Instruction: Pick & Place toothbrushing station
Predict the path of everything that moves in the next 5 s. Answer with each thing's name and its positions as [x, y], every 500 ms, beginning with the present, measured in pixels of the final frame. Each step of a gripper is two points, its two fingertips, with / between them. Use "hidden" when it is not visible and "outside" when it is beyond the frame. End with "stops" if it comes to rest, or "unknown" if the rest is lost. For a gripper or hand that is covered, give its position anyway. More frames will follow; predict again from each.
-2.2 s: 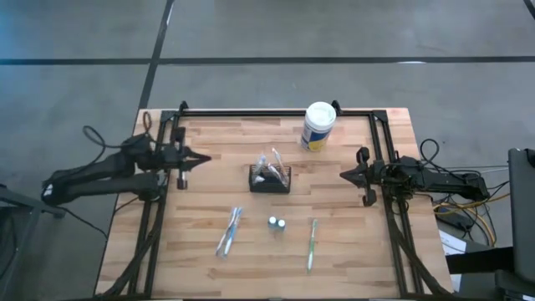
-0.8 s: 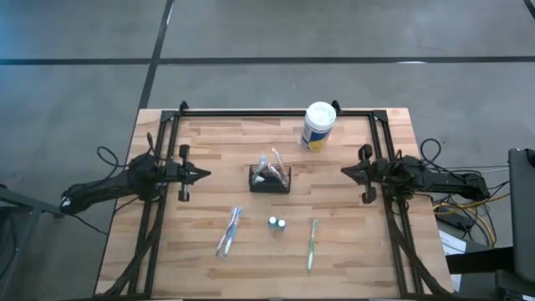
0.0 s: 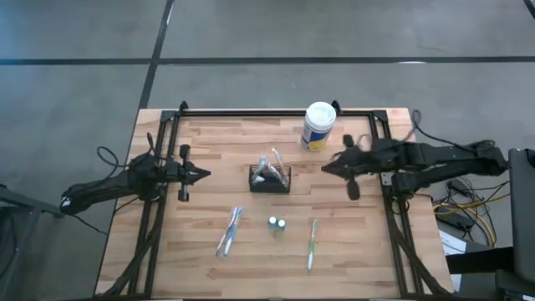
green and white toothbrush: [312, 245] [312, 245] [312, 245] [312, 245] [312, 245] [313, 244] [314, 243] [321, 229] [318, 195] [333, 183] [342, 180]
robot's right gripper: [321, 171]/[321, 171] [309, 213]/[309, 213] [309, 240]/[311, 232] [309, 248]/[314, 239] [309, 246]/[316, 239] [316, 247]/[321, 239] [317, 247]/[318, 244] [311, 232]/[311, 232] [309, 200]/[309, 199] [334, 188]/[334, 188] [337, 179]/[337, 179]

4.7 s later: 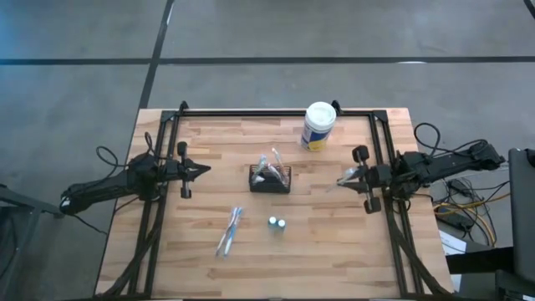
green and white toothbrush: [341, 181] [343, 179] [342, 183] [344, 179] [345, 161] [310, 157] [287, 159] [282, 167] [279, 171] stops
robot's right gripper: [338, 183]/[338, 183] [339, 182]/[339, 181] [340, 186]/[340, 185] [339, 186]/[339, 186] [345, 161]/[345, 160] [299, 149]/[299, 148] [288, 158]/[288, 158] [279, 166]/[279, 165] [277, 170]/[277, 170] [278, 174]/[278, 174] [280, 177]/[281, 171]

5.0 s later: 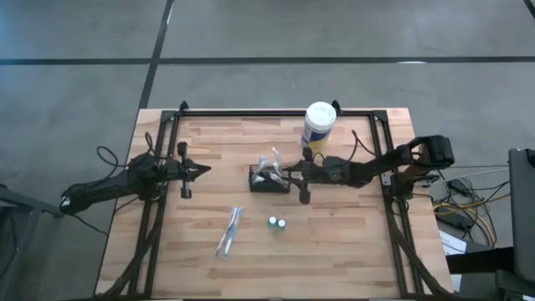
robot's left gripper: [210, 168]/[210, 169] [210, 168]/[210, 169] [210, 168]/[210, 169] [210, 168]/[210, 169] [210, 168]/[210, 169] [202, 157]/[202, 157] [219, 155]/[219, 155] [227, 200]/[228, 201] [232, 220]/[236, 225] [232, 217]/[236, 224] [227, 216]/[231, 223]
robot's right gripper: [280, 177]/[281, 171] [305, 162]/[305, 155] [345, 159]/[345, 159] [344, 166]/[344, 166] [341, 169]/[341, 169] stops

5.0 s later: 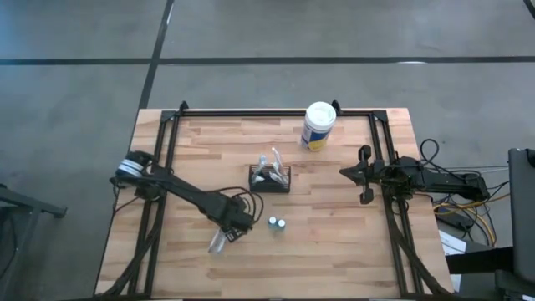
purple and white toothbrush: [222, 230] [214, 225] [215, 214] [212, 193] [207, 168] [212, 154] [197, 166] [206, 173] [207, 172] [207, 157] [233, 157]
robot's left gripper: [227, 216]/[231, 223] [227, 222]/[228, 223] [231, 215]/[232, 216] [233, 195]/[233, 195] [207, 165]/[207, 165] [205, 149]/[205, 149] [197, 163]/[197, 163] [207, 171]/[207, 171] [209, 175]/[209, 176] [203, 155]/[203, 156] [230, 152]/[230, 153]

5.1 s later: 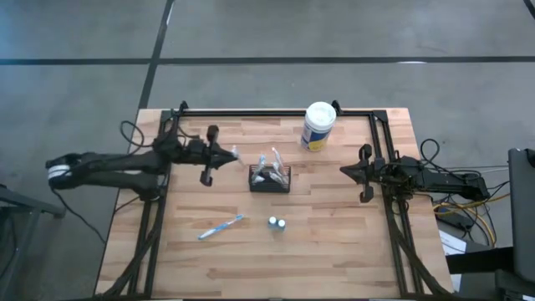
purple and white toothbrush: [239, 158] [249, 166] [257, 171] stops
robot's left gripper: [235, 154]/[235, 155] [246, 160]/[246, 161] [256, 167]/[256, 167] [260, 172]/[260, 173] [255, 165]/[253, 174] [236, 165]/[234, 175] [216, 200]/[216, 200] [217, 211]/[217, 212] [220, 220]/[221, 228] stops

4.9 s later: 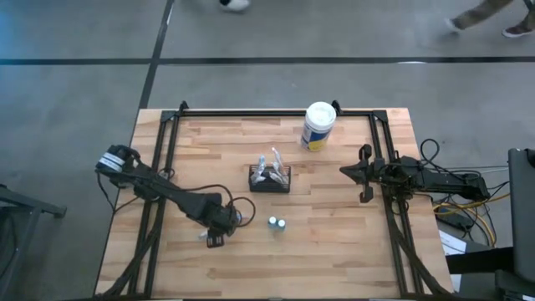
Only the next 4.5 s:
blue and white toothbrush: [221, 227] [225, 224] [224, 211] [211, 192] [198, 185] [193, 180] [190, 174] [198, 170] [251, 172] [303, 175]
robot's left gripper: [223, 222]/[224, 232] [224, 226]/[224, 227] [228, 213]/[228, 214] [202, 180]/[202, 181] [197, 183]/[197, 184] [205, 193]/[205, 193] [205, 189]/[205, 190] [207, 176]/[207, 177] [265, 174]/[265, 175] [314, 173]/[313, 174]
robot's right gripper: [339, 170]/[339, 170] [339, 170]/[339, 170] [339, 170]/[339, 170] [339, 170]/[339, 170] [339, 170]/[339, 170] [339, 170]/[339, 170] [339, 170]/[339, 170] [341, 168]/[341, 168] [343, 166]/[343, 166] [347, 160]/[347, 159]

